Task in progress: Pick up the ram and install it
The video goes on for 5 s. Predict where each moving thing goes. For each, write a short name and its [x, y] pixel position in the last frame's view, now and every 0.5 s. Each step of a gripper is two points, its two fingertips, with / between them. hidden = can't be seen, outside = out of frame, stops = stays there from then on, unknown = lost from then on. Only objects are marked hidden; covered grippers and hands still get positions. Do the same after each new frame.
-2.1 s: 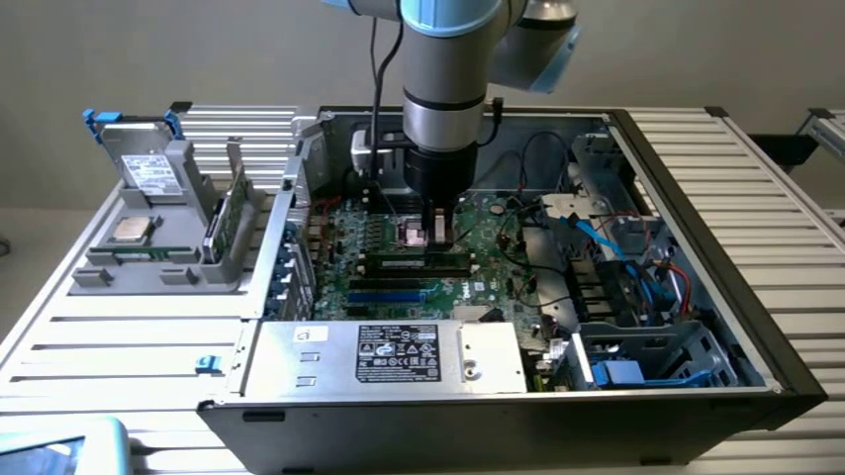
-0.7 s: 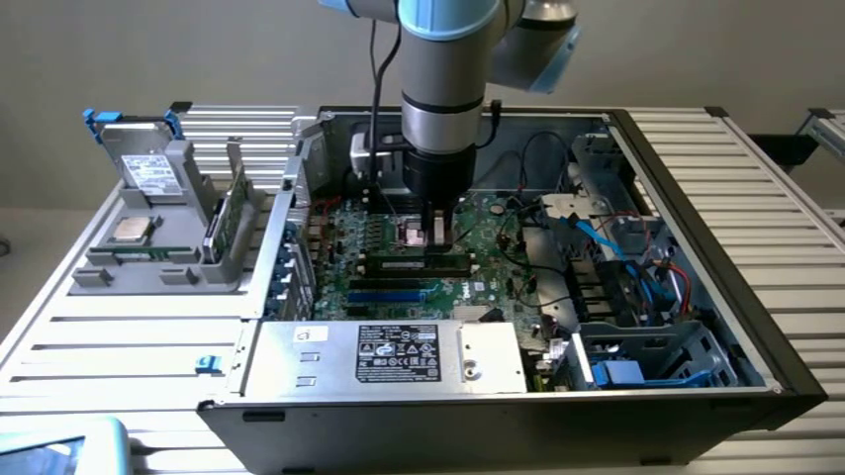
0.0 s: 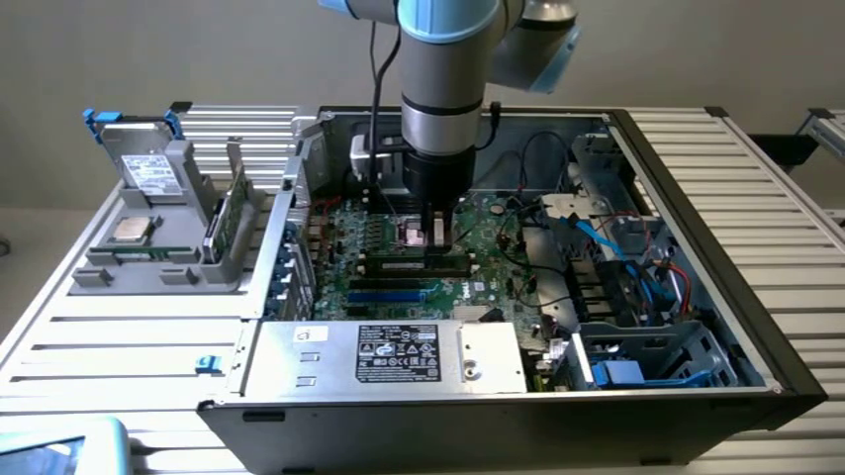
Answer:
gripper: [432, 259]/[432, 260] [432, 259]/[432, 260] [432, 255]/[432, 262] [435, 245]/[436, 251] [439, 240]/[440, 246] [439, 240]/[440, 246] [439, 240]/[440, 246] [440, 242]/[440, 243] [446, 246]/[446, 246] [446, 250]/[446, 251] [446, 255]/[446, 255]

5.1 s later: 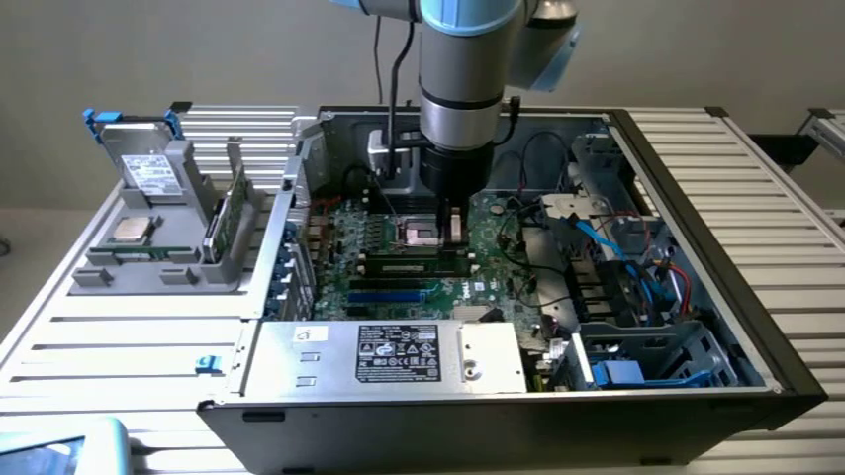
gripper: [446, 256]/[446, 256] [446, 257]/[446, 257] [446, 256]/[446, 257] [446, 258]/[446, 258] [445, 257]/[445, 258] [434, 252]/[434, 253] [419, 253]/[419, 253] [415, 256]/[416, 256] [413, 258]/[413, 259] [414, 259]/[414, 260] [416, 249]/[416, 249]

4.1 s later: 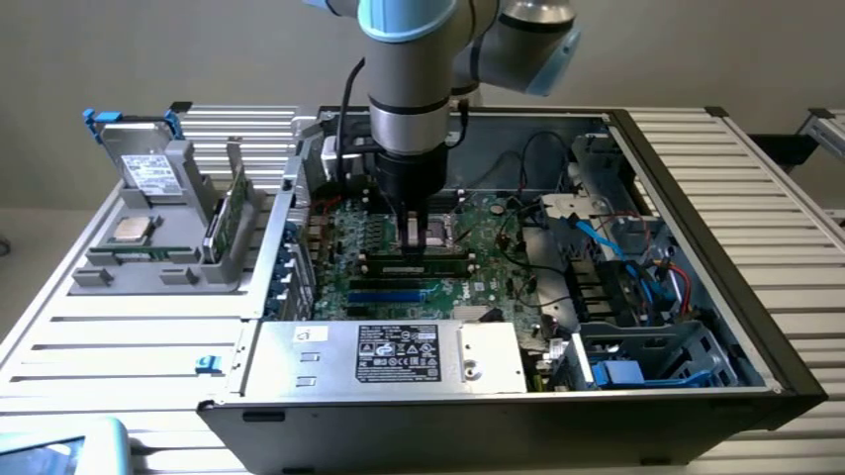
gripper: [413, 259]/[413, 260] [414, 257]/[414, 258] [419, 247]/[419, 247] stops

